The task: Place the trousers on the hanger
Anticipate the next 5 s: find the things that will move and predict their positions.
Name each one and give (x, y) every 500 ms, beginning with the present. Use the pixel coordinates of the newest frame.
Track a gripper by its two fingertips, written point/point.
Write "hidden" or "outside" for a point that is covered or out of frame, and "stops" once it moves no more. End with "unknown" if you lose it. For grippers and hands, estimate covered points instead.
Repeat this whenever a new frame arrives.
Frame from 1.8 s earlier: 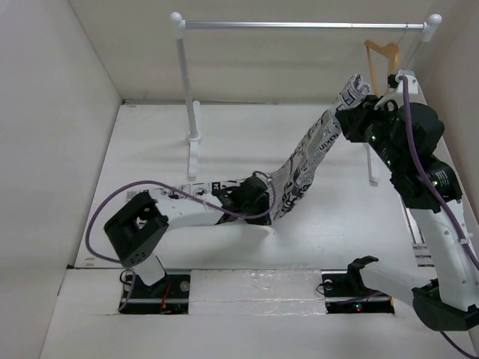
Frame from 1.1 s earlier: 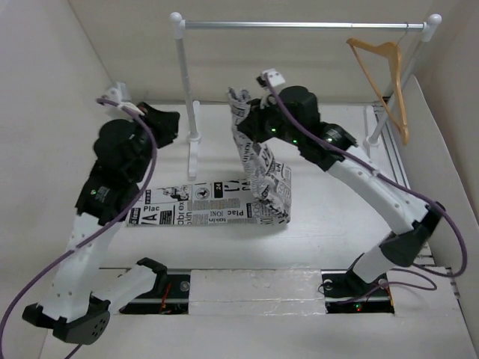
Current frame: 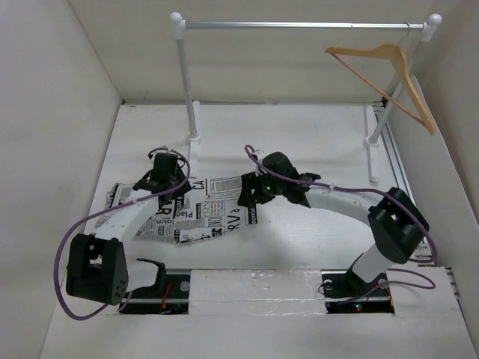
newspaper-print trousers: (180, 210) (183, 210) (200, 210) (207, 209) stops
wooden hanger: (388, 79) (388, 79) (387, 80) (386, 80) (383, 80) (379, 77) (372, 77) (366, 81) (371, 75) (361, 104) (318, 170)
robot's left gripper: (182, 189)/(189, 186) (196, 195)/(202, 193) (214, 195)/(218, 193) (251, 160)/(255, 160) (255, 183)/(262, 185) (256, 182)/(265, 184) (273, 139)/(286, 142) (292, 128)/(306, 130) (290, 132)/(304, 133) (292, 129)/(306, 130) (290, 156)/(305, 156)
robot's right gripper: (238, 203)/(251, 198) (257, 216)/(257, 216) (275, 207)/(287, 204) (388, 45)/(417, 43) (388, 95)/(409, 97) (381, 96)/(384, 96) (372, 105)/(374, 105) (368, 105)/(370, 105) (377, 93)/(380, 92) (365, 123)/(368, 123) (321, 186)/(323, 185)

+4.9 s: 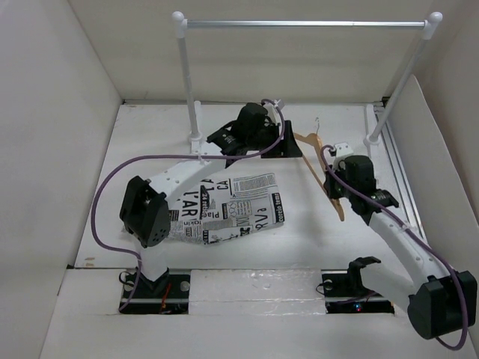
newspaper-print trousers: (207, 209) (207, 209) (207, 209) (207, 209) (207, 209) (214, 209) (262, 198) (263, 200) (257, 190) (259, 168) (257, 168)
wooden hanger: (320, 168) (306, 181) (309, 172) (294, 190) (285, 196) (275, 195) (257, 195) (254, 198) (256, 181) (262, 152) (264, 148)
robot's left gripper: (287, 154)/(302, 154) (297, 160)/(312, 159) (301, 161)/(303, 160) (283, 178)/(285, 178) (273, 185)/(275, 185) (264, 183)/(266, 183) (245, 185)/(247, 184) (245, 186)/(247, 186) (247, 164)/(250, 164) (255, 138)/(257, 138) (255, 131)/(259, 131)
robot's right gripper: (325, 184)/(327, 184) (306, 196)/(308, 195) (299, 201)/(314, 198) (302, 195)/(302, 195) (275, 203)/(281, 201) (281, 191)/(281, 191) (328, 181)/(328, 181) (324, 189)/(324, 189) (303, 174)/(317, 173) (249, 173)/(265, 168) (241, 176)/(245, 176)

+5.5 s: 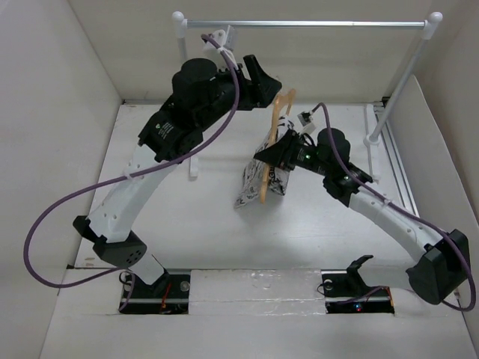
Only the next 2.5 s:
newspaper-print trousers: (266, 165) (322, 122) (338, 108) (343, 114) (349, 110) (343, 109)
wooden hanger: (275, 139) (330, 84) (349, 69) (357, 81) (365, 82) (367, 73)
robot's left gripper: (259, 83)/(279, 83) (226, 107)/(256, 108) (228, 131)/(257, 132) (226, 137)/(256, 136) (222, 126)/(249, 122) (206, 121)/(233, 115)
robot's right gripper: (254, 155)/(256, 156) (313, 85)/(314, 87) (323, 74)/(323, 76) (333, 87)/(334, 89) (366, 73)/(379, 84) (359, 118)/(385, 118)

